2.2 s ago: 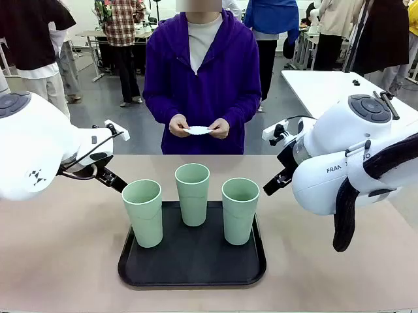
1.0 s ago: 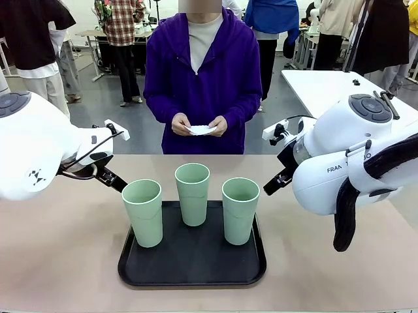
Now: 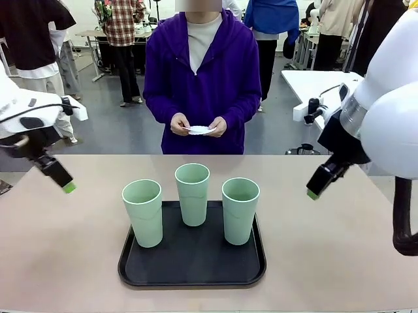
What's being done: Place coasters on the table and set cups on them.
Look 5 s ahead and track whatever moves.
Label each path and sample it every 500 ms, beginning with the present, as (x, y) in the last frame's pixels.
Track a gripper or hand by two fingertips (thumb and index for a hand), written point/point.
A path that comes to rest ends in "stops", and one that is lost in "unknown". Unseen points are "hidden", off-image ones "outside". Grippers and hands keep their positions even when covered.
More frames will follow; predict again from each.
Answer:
white scalloped coaster: (199, 130) (199, 130) (199, 130) (199, 130) (198, 130) (197, 130) (195, 131) (171, 136) (98, 168) (75, 187) (74, 187)
hand on the left: (189, 127)/(189, 132) (189, 127)/(190, 132) (189, 128)/(190, 132) (189, 128)/(190, 132) (187, 128)/(189, 132) (187, 128)/(188, 133) (184, 129)/(187, 134) (161, 135)/(164, 140) (93, 164)/(87, 163) (73, 183)/(61, 178) (127, 156)/(121, 157)
robot's left gripper: (73, 189)/(53, 170) (60, 192)/(39, 173) (45, 175)/(37, 177) (10, 156)/(16, 177) (9, 148)/(19, 176) outside/(9, 182) outside stops
robot's right gripper: (336, 174)/(311, 193) (338, 182)/(313, 202) (347, 201)/(332, 196) (363, 211)/(364, 183) (381, 196)/(384, 166) (385, 195)/(387, 164) (392, 192)/(394, 162) stops

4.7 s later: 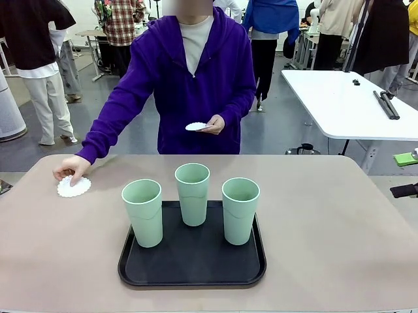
stack of white coasters: (199, 127) (193, 129) (187, 131) (184, 133) (189, 132) (193, 132) (196, 132) stops
hand on the left: (72, 185)/(59, 179) (164, 136)/(163, 143) (181, 131)/(183, 136) (178, 133)/(180, 137) (183, 132)/(185, 137) (187, 132)/(189, 136) (190, 132)/(191, 137) stops
hand on the right: (206, 125)/(197, 130) (202, 127)/(195, 133) (194, 130)/(189, 136) (191, 131)/(186, 137) (197, 131)/(191, 137) (202, 131)/(196, 137) (206, 131)/(200, 137) (209, 132)/(203, 138) stops
robot's left gripper: outside outside outside outside (45, 172)/(33, 183) (67, 194)/(54, 185) (69, 205)/(58, 193) (70, 202)/(62, 190) (84, 196)/(92, 180) (86, 193)/(102, 177) (95, 207)/(110, 186)

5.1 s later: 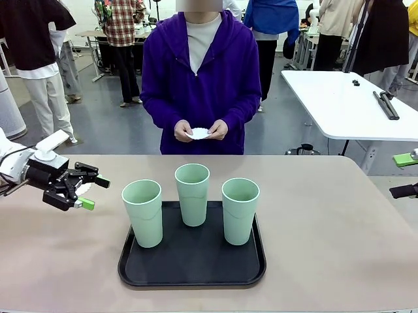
light green cup: (144, 213) (144, 213) (144, 213) (144, 213) (144, 213) (144, 213) (144, 213) (144, 213) (145, 214) (143, 211) (139, 194)
robot's left gripper: (95, 207)/(110, 186) (93, 207)/(109, 186) (102, 215)/(116, 194) (109, 215)/(124, 193) (119, 216)/(132, 197) (128, 220)/(142, 202) (129, 227)/(146, 208) (132, 232)/(150, 213) (143, 238)/(162, 218) (157, 230)/(159, 227) (144, 219)/(157, 201)

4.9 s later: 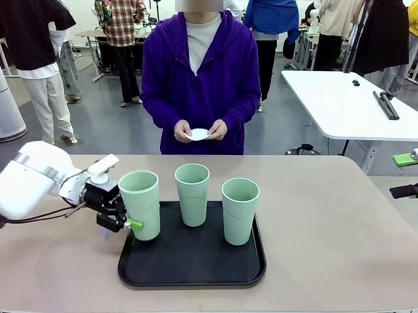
light green cup: (140, 205) (131, 153) (128, 134) (98, 126) (50, 113) (30, 108) (32, 110) (43, 119) (48, 139) (55, 152) (59, 156)
robot's left gripper: (144, 229)/(159, 210) (139, 170)/(146, 154) (139, 157)/(144, 141) (120, 152)/(124, 137) (63, 134)/(67, 121) (46, 126)/(45, 115) (47, 127)/(47, 116) (54, 132)/(55, 123) (60, 154)/(65, 145) (61, 172)/(68, 160) (69, 172)/(77, 161)

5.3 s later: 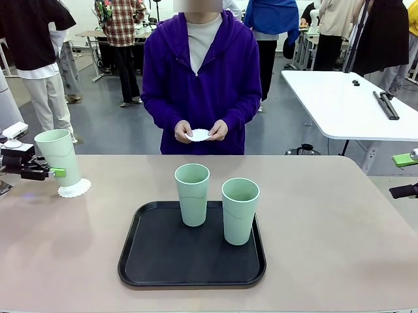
light green cup: (59, 157) (59, 162) (61, 164) (63, 165) (63, 166) (63, 166) (62, 167) stops
robot's left gripper: (66, 173)/(75, 162) (66, 178)/(76, 166) (68, 180)/(77, 167) (70, 182)/(80, 170) (68, 184)/(79, 170) (68, 186)/(80, 171) (66, 187)/(79, 173) (58, 186)/(72, 173) (57, 185)/(71, 172) (52, 184)/(65, 170) (39, 178)/(51, 166)

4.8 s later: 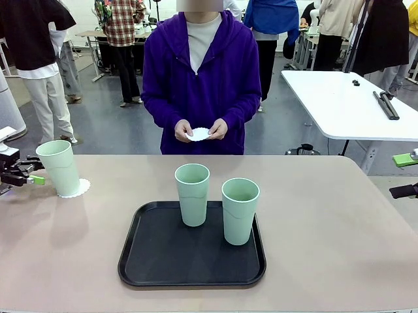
robot's left gripper: (45, 181)/(59, 168) (30, 167)/(35, 155) (27, 162)/(23, 152) (28, 156)/(20, 146) (37, 161)/(23, 147) (33, 164)/(17, 147) (33, 165)/(18, 148) (33, 165)/(18, 148) (40, 187)/(18, 178) (37, 184)/(16, 181) outside

